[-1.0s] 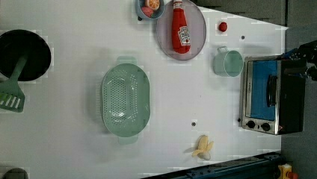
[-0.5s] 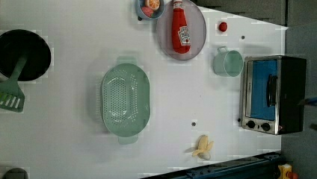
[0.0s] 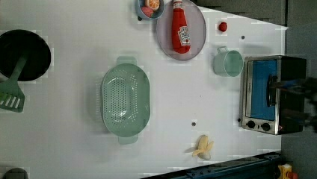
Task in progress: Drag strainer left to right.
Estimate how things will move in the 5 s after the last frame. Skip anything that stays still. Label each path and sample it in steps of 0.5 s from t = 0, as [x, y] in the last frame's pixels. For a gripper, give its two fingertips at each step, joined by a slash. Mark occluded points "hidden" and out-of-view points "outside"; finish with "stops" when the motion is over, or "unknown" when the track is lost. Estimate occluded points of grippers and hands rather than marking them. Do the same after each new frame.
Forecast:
green oval strainer: [126, 100] [126, 100] [126, 100] [127, 101] [127, 102] [127, 102] [134, 101] [149, 95] [166, 93] [182, 92] [199, 92]
black robot gripper: [271, 85]/[281, 114] [199, 92]/[209, 120] [142, 97]/[152, 125] [136, 97]/[144, 122] [131, 97]/[135, 120] [125, 93]/[129, 117] [137, 90]/[140, 113] [155, 85]/[157, 107] [170, 84]/[172, 105] [185, 83]/[187, 103] [200, 82]/[202, 102]

